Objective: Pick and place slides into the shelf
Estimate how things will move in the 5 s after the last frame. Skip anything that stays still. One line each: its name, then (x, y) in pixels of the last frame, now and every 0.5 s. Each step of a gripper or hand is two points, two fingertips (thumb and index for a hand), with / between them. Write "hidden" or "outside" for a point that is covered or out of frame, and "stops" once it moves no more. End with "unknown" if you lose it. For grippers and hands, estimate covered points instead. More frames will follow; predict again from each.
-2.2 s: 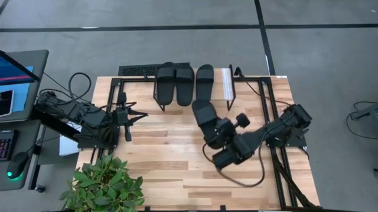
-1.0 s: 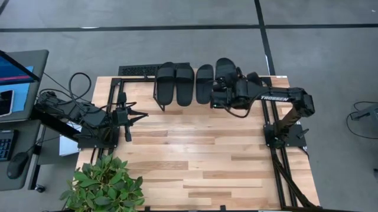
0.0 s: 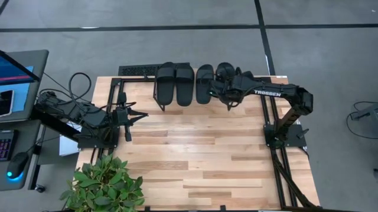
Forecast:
robot's right gripper: (233, 76)/(233, 76) (229, 76)/(229, 76) (226, 79)/(230, 77) (227, 81)/(232, 78) (228, 79)/(233, 77) (236, 69)/(236, 69) (243, 67)/(243, 67) (235, 69)/(235, 69) (229, 70)/(229, 70) (228, 73)/(228, 73) (232, 63)/(232, 63)

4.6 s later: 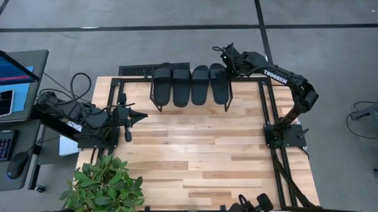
robot's left gripper: (148, 115)/(148, 115) (148, 115)/(148, 115) (148, 115)/(148, 115) (148, 115)/(148, 115) (147, 116)/(147, 116) (147, 116)/(147, 116) (147, 116)/(147, 116) (147, 116)/(147, 116) (147, 116)/(147, 116) (144, 113)/(144, 113) (102, 118)/(102, 118)
robot's right gripper: (229, 73)/(229, 73) (228, 62)/(228, 62) (218, 68)/(218, 68) (217, 76)/(217, 76) (218, 77)/(218, 77) (224, 73)/(224, 73) (226, 82)/(226, 82) (230, 74)/(230, 74) (233, 75)/(233, 75) (229, 111)/(229, 111) (240, 120)/(240, 120)

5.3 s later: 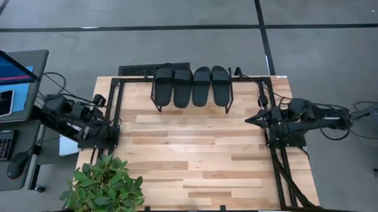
human hand: outside outside outside outside outside outside outside outside outside (0, 167)/(5, 161) (1, 166)/(15, 159)
robot's left gripper: (111, 123)/(111, 123) (130, 137)/(130, 137) (139, 143)/(139, 143) (139, 143)/(139, 143) (142, 146)/(142, 146) stops
robot's right gripper: (244, 121)/(244, 121) (248, 127)/(248, 127) (243, 133)/(243, 133) (239, 135)/(239, 135) stops

